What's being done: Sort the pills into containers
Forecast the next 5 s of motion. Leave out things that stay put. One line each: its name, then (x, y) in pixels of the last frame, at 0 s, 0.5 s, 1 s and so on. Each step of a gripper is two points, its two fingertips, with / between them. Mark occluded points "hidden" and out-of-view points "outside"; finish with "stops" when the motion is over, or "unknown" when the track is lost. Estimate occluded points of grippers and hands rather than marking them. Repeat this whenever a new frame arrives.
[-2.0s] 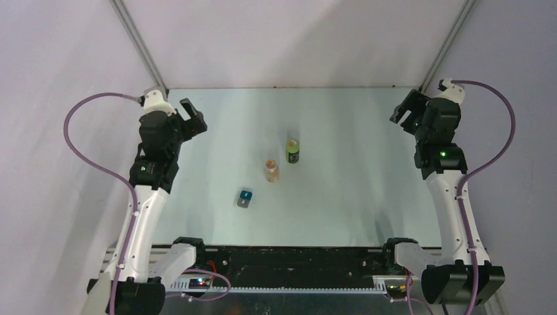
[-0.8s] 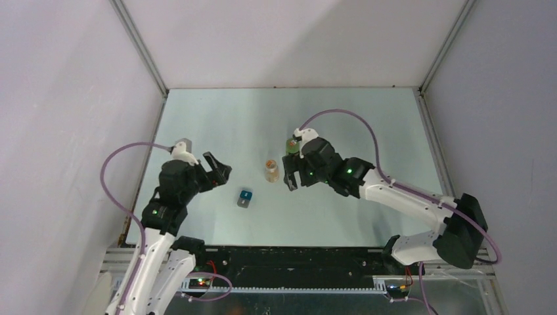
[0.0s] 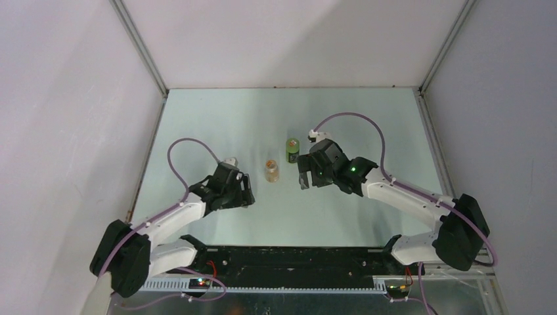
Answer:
teal and grey pill box: hidden hidden (305, 198) hidden (318, 198) (318, 198) (316, 198) (314, 198) hidden hidden (294, 201)
robot's left gripper: (235, 203)/(253, 200) (250, 196)/(257, 197) (300, 195)/(306, 200) (316, 192)/(324, 204) (304, 190)/(313, 199) (290, 181)/(301, 186) (276, 176)/(287, 177) (272, 175)/(283, 175) (269, 176)/(281, 175) (261, 176)/(273, 174) (255, 174)/(267, 172)
robot's right gripper: (301, 180)/(323, 175) (314, 178)/(336, 175) (341, 174)/(363, 180) (360, 182)/(378, 195) (350, 195)/(357, 199) (332, 208)/(334, 208) (325, 205)/(327, 205) (327, 198)/(329, 198) (311, 207)/(316, 206) (305, 210)/(320, 202) (294, 206)/(304, 199)

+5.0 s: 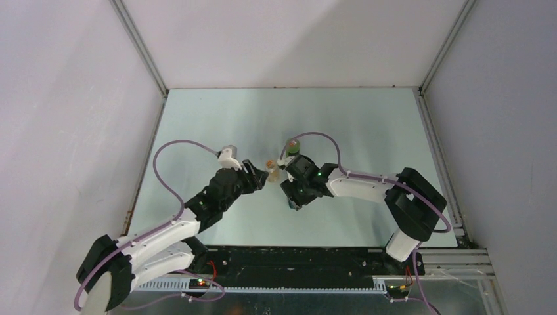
teal and grey pill box: (294, 201) hidden hidden hidden hidden hidden hidden hidden (289, 168) stops
robot's left gripper: (255, 175)/(267, 172) (253, 176)/(265, 173) (252, 175)/(264, 172) (252, 175)/(263, 172) (255, 177)/(267, 174) (272, 163)/(283, 162) (282, 164)/(290, 162) (285, 163)/(291, 161) (284, 162)/(290, 158) stops
robot's right gripper: (294, 206)/(304, 199) (294, 209)/(307, 199) (293, 208)/(306, 196) (292, 203)/(301, 194) (293, 197)/(300, 190) (286, 177)/(294, 171) (287, 172)/(295, 167) (286, 172)/(295, 166) (286, 173)/(294, 168) (286, 173)/(294, 168) (288, 171)/(299, 167)

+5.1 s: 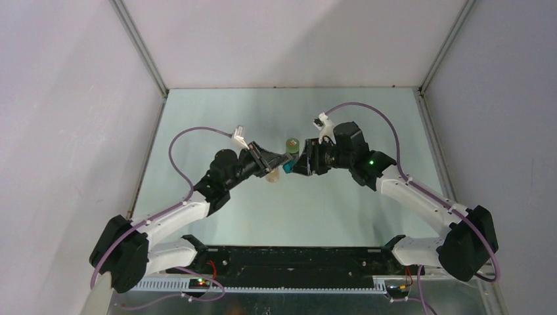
teal and grey pill box: (288, 164) (287, 163) (289, 161) (289, 161) (290, 163) (300, 171) (317, 184) (321, 185) (315, 183) stops
robot's left gripper: (285, 158)/(286, 157) (282, 160)/(284, 158) (283, 155)/(284, 154) (283, 155)/(284, 154) (284, 157)/(286, 156) (276, 159)/(286, 154) (252, 161)/(266, 154) (245, 163)/(261, 156) (239, 159)/(255, 152) (235, 160)/(253, 153) (219, 159)/(238, 151)
robot's right gripper: (292, 168)/(300, 166) (300, 162)/(305, 162) (301, 163)/(310, 163) (295, 165)/(304, 162) (297, 159)/(298, 158) (308, 164)/(308, 164) (327, 185)/(327, 185) (330, 182)/(330, 182) (322, 179)/(326, 179) (306, 157)/(322, 155) (265, 160)/(280, 154)

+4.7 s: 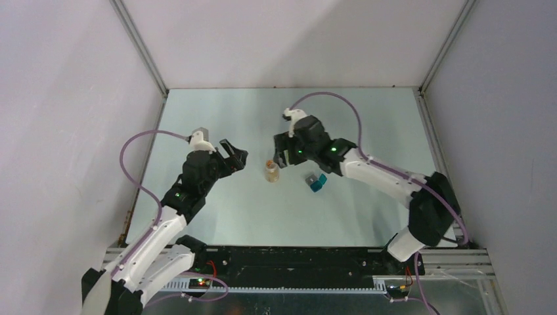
clear pill bottle: (272, 171) (272, 171) (276, 162) (280, 153) (278, 150) (277, 150) (275, 149) (275, 144) (274, 140) (275, 137) (274, 134)
orange bottle cap: (271, 164) hidden hidden hidden (283, 139) (282, 140) (280, 139) (280, 133) (280, 128) (281, 125) hidden
robot's left gripper: (227, 159)/(245, 152) (216, 158)/(235, 150) (216, 159)/(236, 151) (236, 152)/(255, 156) (271, 137)/(282, 151) (279, 145)/(284, 158) (280, 151)/(283, 160) (277, 139)/(283, 147) (276, 133)/(283, 139) (285, 141)/(288, 149) (280, 133)/(286, 140)
robot's right gripper: (276, 159)/(293, 152) (265, 164)/(279, 158) (266, 167)/(275, 163) (277, 150)/(285, 148) (281, 138)/(286, 135) (279, 142)/(283, 138) (278, 141)/(282, 137) (272, 128)/(288, 123) (272, 119)/(279, 118) (282, 130)/(284, 126) (272, 114)/(286, 111)

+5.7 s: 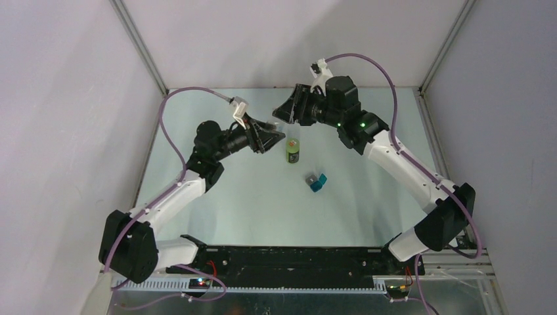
clear pill bottle: (273, 129) (275, 132) (277, 136) (277, 136) (278, 137) (282, 135) (278, 129) (278, 130) (281, 135) stops
robot's left gripper: (277, 128)/(284, 133) (285, 138)/(289, 145) (287, 140)/(289, 149) (283, 130)/(288, 137) (285, 133)/(289, 141) (292, 137)/(290, 145) (284, 127)/(289, 134) (283, 129)/(290, 137) (286, 137)/(292, 145) (289, 137)/(293, 147) (283, 129)/(290, 138)
robot's right gripper: (275, 112)/(285, 113) (286, 124)/(289, 121) (280, 122)/(290, 110) (271, 114)/(284, 114) (274, 118)/(281, 116) (280, 128)/(284, 116) (273, 114)/(288, 110) (270, 111)/(281, 113) (277, 121)/(283, 120) (277, 124)/(285, 113) (282, 116)/(288, 116)

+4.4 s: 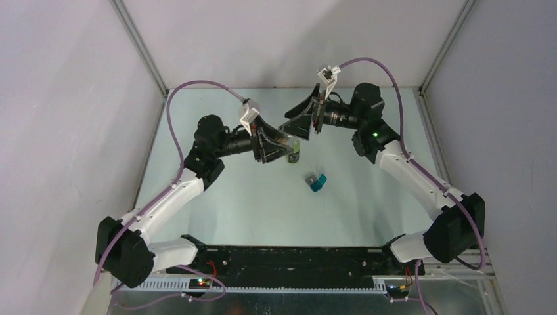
clear pill bottle: (284, 140) (283, 139) (283, 138) (286, 142) (285, 146) (298, 167) (301, 177) (303, 178) hidden hidden hidden
orange bottle cap: hidden hidden (292, 121) (298, 123) (316, 112) hidden hidden hidden (354, 171) stops
robot's left gripper: (290, 139)/(294, 149) (284, 130)/(290, 138) (286, 134)/(292, 142) (288, 142)/(292, 153) (284, 147)/(288, 159) (293, 167)/(298, 178) (296, 178)/(301, 189) (295, 184)/(300, 194) stops
robot's right gripper: (278, 127)/(284, 115) (279, 116)/(288, 116) (289, 122)/(292, 120) (296, 129)/(296, 125) (310, 114)/(314, 113) (346, 154)/(354, 156) (349, 171)/(358, 173) (342, 171)/(362, 175) (349, 163)/(369, 170) (351, 164)/(371, 171) (354, 164)/(373, 172)

